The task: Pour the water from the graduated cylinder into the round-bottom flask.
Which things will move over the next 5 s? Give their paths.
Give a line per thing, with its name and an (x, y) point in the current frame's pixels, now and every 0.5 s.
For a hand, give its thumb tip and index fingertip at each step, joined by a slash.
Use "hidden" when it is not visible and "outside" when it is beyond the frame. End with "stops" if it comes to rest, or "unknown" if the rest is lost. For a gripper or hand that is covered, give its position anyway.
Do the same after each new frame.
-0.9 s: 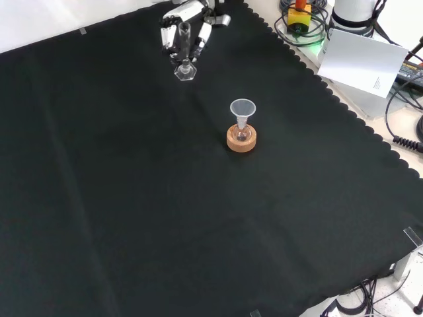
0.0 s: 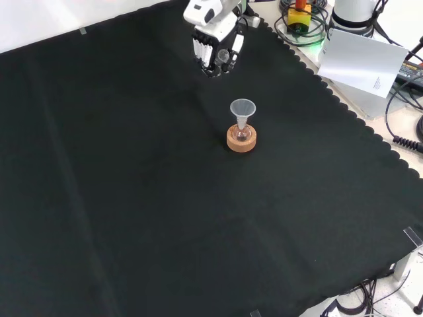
clear graduated cylinder: (218, 62) (221, 67) (225, 69) (227, 71) (228, 73) (227, 72) (227, 71) (228, 70) (228, 69) stops
white five-fingered robot hand: (226, 69)/(213, 71) (233, 71)/(219, 78) (237, 73)/(222, 83) (238, 75)/(224, 86) (238, 77)/(223, 88) (237, 77)/(221, 87) (237, 76)/(221, 85) (237, 74)/(221, 84) (237, 73)/(221, 83) stops

